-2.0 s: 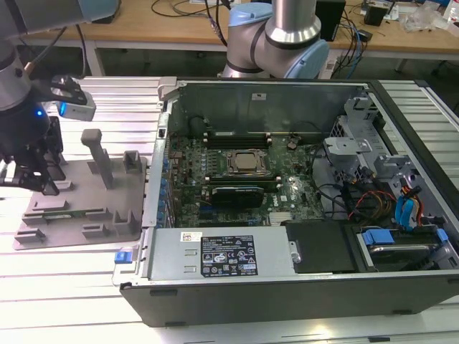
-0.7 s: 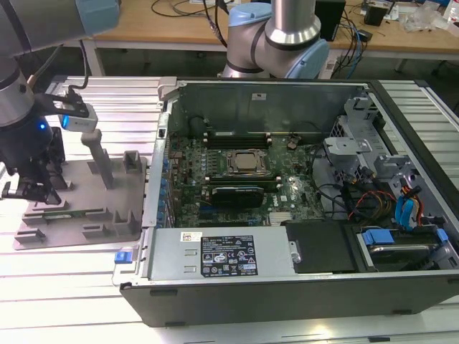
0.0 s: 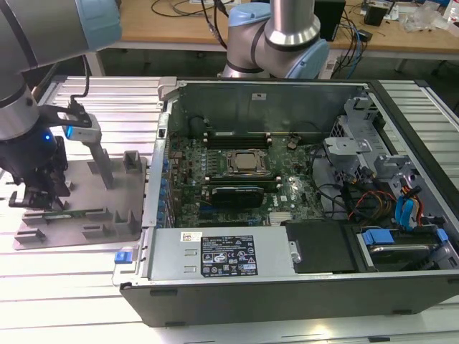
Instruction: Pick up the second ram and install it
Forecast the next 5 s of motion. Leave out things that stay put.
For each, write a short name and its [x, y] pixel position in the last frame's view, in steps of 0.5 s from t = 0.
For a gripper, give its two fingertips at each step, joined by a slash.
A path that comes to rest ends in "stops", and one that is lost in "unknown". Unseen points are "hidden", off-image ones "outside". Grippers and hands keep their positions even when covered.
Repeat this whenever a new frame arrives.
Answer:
green RAM stick: [65, 214] [65, 214] [65, 214] [65, 214] [65, 214] [65, 213] [65, 212] [63, 210] [60, 206] [56, 202] [54, 198]
gripper: [57, 208]/[52, 220] [58, 211]/[54, 223] [59, 216]/[55, 228] [61, 220]/[57, 232] [60, 223]/[58, 229] [59, 226]/[59, 226] [59, 226]/[59, 226] [58, 224]/[58, 224] [54, 219]/[54, 219] [52, 215]/[52, 215] [50, 212]/[49, 212]

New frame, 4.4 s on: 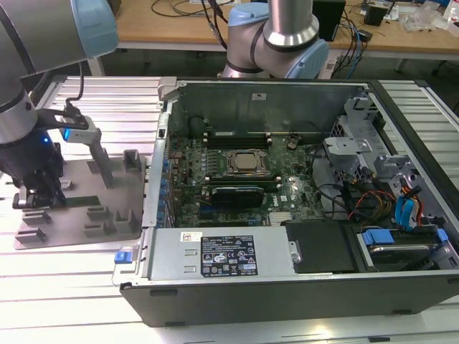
green RAM stick: [57, 203] [54, 199] [52, 194] [50, 190] [47, 186] [44, 181] [41, 177] [38, 172] [33, 165] [27, 155] [21, 146]
gripper: [53, 216]/[52, 216] [50, 212]/[50, 213] [47, 208]/[47, 208] [44, 203]/[44, 203] [41, 198]/[41, 199] [38, 194]/[38, 194] [35, 190]/[35, 190] [32, 185]/[32, 185] [26, 176]/[26, 177] [20, 167]/[20, 167] [14, 158]/[14, 158]

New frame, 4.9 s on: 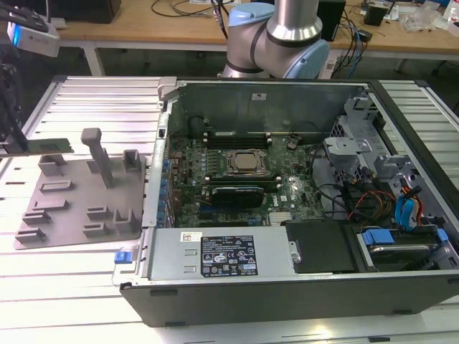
green RAM stick: [22, 148] [17, 140] [12, 133] [10, 127] [23, 127] [36, 127] [49, 128] [66, 128] [80, 128] [90, 128] [105, 127]
gripper: [15, 159]/[15, 159] [10, 151]/[10, 151] [2, 139]/[2, 139] [4, 138]/[4, 138] [18, 138]/[18, 138] [34, 138]/[34, 138] [48, 138]/[48, 138] [66, 138]/[65, 138] [79, 138]/[79, 139] [90, 138]/[90, 138] [103, 137]/[103, 138]

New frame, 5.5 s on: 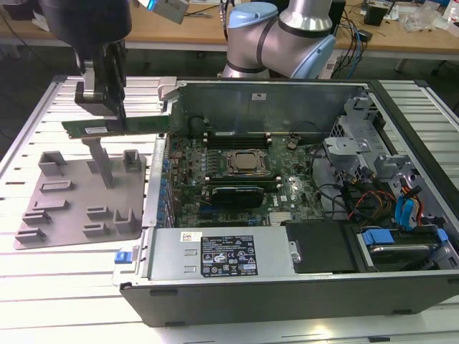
green RAM stick: [116, 127] [133, 126] [149, 125] [163, 124] [170, 118] [188, 117] [206, 118] [215, 123] [222, 128] [226, 132] [230, 138]
gripper: [116, 136]/[116, 137] [129, 135]/[128, 136] [145, 135]/[145, 136] [161, 133]/[160, 134] [165, 125]/[165, 126] [187, 127]/[187, 127] [203, 127]/[203, 128] [212, 132]/[212, 132] [219, 137]/[219, 138] [224, 142]/[224, 143] [227, 147]/[227, 147]

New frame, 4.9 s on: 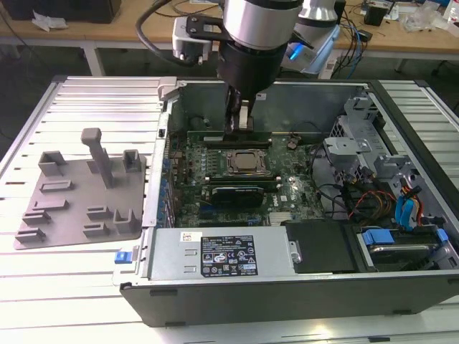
green RAM stick: [229, 137] [234, 142] [238, 148] [241, 152] [241, 153] [241, 154] [242, 155] [242, 158] [243, 161] [243, 162] [243, 166]
gripper: [226, 146]/[226, 146] [231, 151]/[231, 151] [235, 156]/[235, 157] [238, 160]/[238, 161] [238, 162]/[238, 163] [238, 162]/[238, 163] [239, 164]/[239, 164] [240, 167]/[240, 168] [240, 169]/[240, 170] [240, 171]/[240, 171] [239, 175]/[239, 175]

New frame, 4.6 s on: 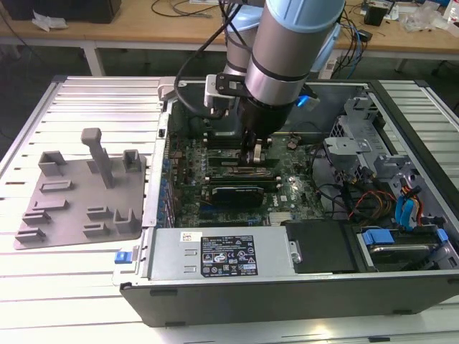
green RAM stick: [243, 163] [243, 166] [244, 170] [244, 173] stops
gripper: [240, 172]/[240, 172] [239, 176]/[239, 176] [240, 182]/[240, 182] [241, 184]/[241, 184] stops

